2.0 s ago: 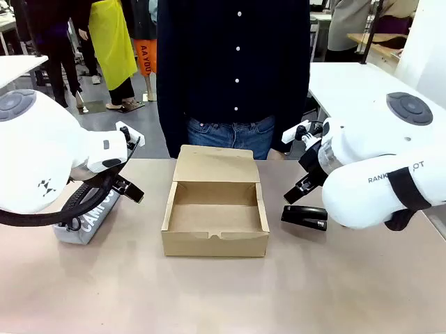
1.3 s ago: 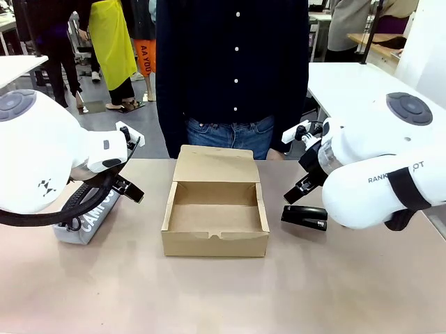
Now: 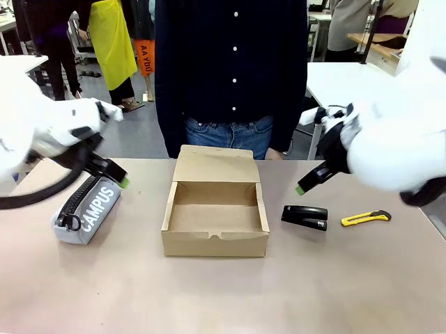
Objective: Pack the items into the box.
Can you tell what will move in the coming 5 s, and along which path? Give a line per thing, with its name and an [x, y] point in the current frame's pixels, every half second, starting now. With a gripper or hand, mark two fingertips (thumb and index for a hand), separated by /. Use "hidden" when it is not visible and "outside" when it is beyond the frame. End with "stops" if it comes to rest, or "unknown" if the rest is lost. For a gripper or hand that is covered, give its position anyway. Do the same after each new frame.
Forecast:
hand on the right: [267, 164]/[272, 173] [266, 163]/[272, 171] [263, 159]/[269, 165] [266, 158]/[275, 166] [274, 159]/[285, 172] [281, 160]/[296, 178] stops
robot's left gripper: [121, 182]/[96, 172] [19, 135]/[2, 151] outside outside stops
robot's right gripper: [326, 177]/[302, 189] [423, 156]/[414, 136] outside outside outside outside [435, 166]/[433, 144] [358, 181]/[356, 191] [342, 201]/[351, 227] [343, 202]/[353, 228] [315, 200]/[320, 225]

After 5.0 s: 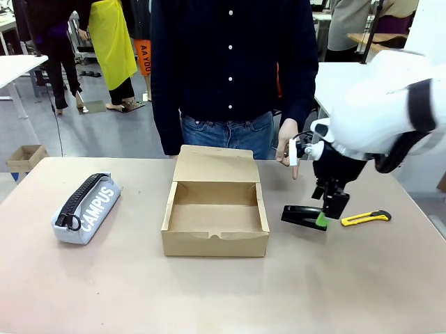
black stapler: [305, 218] [305, 218] [305, 218] [305, 218] [305, 218] [309, 217] [314, 216] [353, 194] [341, 206] [287, 192] [224, 194]
hand on the left: [181, 168]/[177, 177] [180, 168]/[176, 176] [181, 168]/[177, 177] [182, 169]/[178, 177] [181, 170]/[177, 178] [176, 172]/[172, 180] [171, 173]/[167, 181] [162, 173]/[157, 181] [159, 173]/[154, 181] [159, 173]/[154, 181] [165, 171]/[160, 179]
hand on the right: [278, 160]/[295, 178] [277, 160]/[293, 179] [276, 161]/[293, 180] [277, 161]/[293, 180] [276, 161]/[293, 180] [271, 150]/[276, 159] [267, 138]/[259, 137] [261, 159]/[266, 167] [261, 165]/[265, 173] [257, 161]/[263, 169] [256, 160]/[262, 168]
robot's right gripper: [315, 200]/[320, 225] [311, 203]/[309, 226] [311, 205]/[308, 227] [309, 212]/[308, 223] [309, 217]/[308, 221] [309, 215]/[308, 222] [320, 210]/[320, 218] [358, 189]/[361, 197] [347, 201]/[350, 209] [292, 187]/[293, 196] [222, 188]/[223, 197]

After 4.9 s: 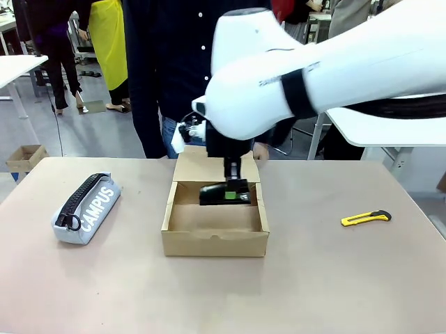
black stapler: [225, 194] [218, 194] [222, 223] [224, 220] stops
hand on the left: [164, 170]/[159, 179] [169, 171]/[164, 180] [184, 170]/[180, 178] [189, 168]/[185, 176] [192, 166]/[188, 174] [192, 165]/[188, 173] [191, 165]/[187, 173] [196, 159]/[192, 167] [203, 150]/[200, 156] [211, 140]/[208, 145] [168, 138]/[148, 149]
hand on the right: [255, 159]/[261, 167] [261, 161]/[266, 170] [272, 161]/[278, 169] stops
robot's right gripper: [229, 188]/[229, 198] [221, 188]/[221, 197] [222, 181]/[223, 202] [222, 178]/[223, 203] [228, 177]/[228, 201] [295, 173]/[297, 182] [386, 196]/[403, 181] [433, 209]/outside [425, 199]/outside stops

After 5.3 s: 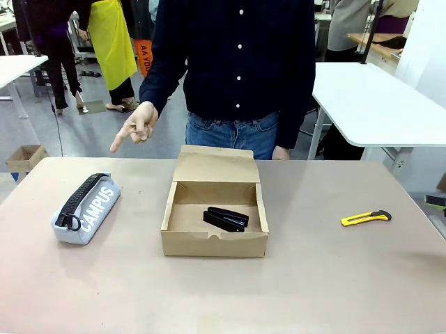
hand on the left: [143, 136]/[112, 151] [142, 136]/[111, 151] [141, 137]/[111, 151] [144, 138]/[115, 153] [145, 140]/[118, 155] [146, 142]/[119, 157] [146, 141]/[118, 157] [146, 141]/[118, 157] [144, 142]/[119, 158] stops
robot's left gripper: outside outside outside [66, 136]/[48, 128] [35, 143]/[12, 127] [35, 144]/[12, 127] [53, 146]/[27, 134] [82, 176]/[51, 171] [95, 195]/[64, 191] [98, 201]/[67, 199] [100, 206]/[69, 203]

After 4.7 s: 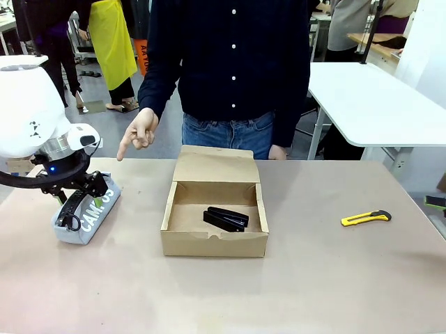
grey CAMPUS pencil case: [86, 209] [86, 209] [84, 208] [82, 207] [73, 205] [40, 152] [69, 145] [63, 143] [70, 148] [174, 175] [215, 181]
hand on the left: [143, 143]/[119, 160] [137, 143]/[115, 161] [134, 143]/[113, 162] [132, 143]/[111, 163] [169, 148]/[170, 154] [160, 167]/[156, 175] [158, 170]/[154, 178] [157, 172]/[153, 180] [172, 173]/[168, 181] [179, 172]/[174, 180] [184, 171]/[180, 180]
hand on the right: [270, 161]/[276, 170] [266, 161]/[272, 170] [260, 162]/[266, 171] [254, 164]/[260, 172] [248, 163]/[254, 171] [249, 157]/[257, 164] [250, 157]/[258, 165] [252, 161]/[259, 170] [261, 165]/[266, 173] [266, 166]/[271, 174] [269, 166]/[274, 175]
robot's left gripper: [99, 206]/[68, 204] [92, 207]/[79, 206] [85, 206]/[82, 206] [84, 206]/[81, 205] [75, 203]/[72, 202] [38, 150]/[36, 149] [70, 141]/[71, 139] [65, 141]/[65, 138] [77, 148]/[77, 145] [177, 177]/[177, 174] [216, 178]/[216, 175]

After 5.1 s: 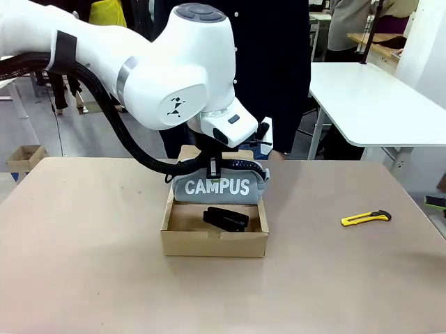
grey CAMPUS pencil case: [220, 182] [220, 193] [217, 214] [217, 218] stops
robot's left gripper: [217, 179]/[217, 177] [218, 190]/[218, 188] [216, 213]/[216, 210] [216, 225]/[217, 208] [215, 229]/[215, 202] [215, 226]/[216, 198] [214, 211]/[211, 182] [128, 178]/[121, 157] [1, 208]/[21, 207] outside/[20, 252] outside/[10, 242]

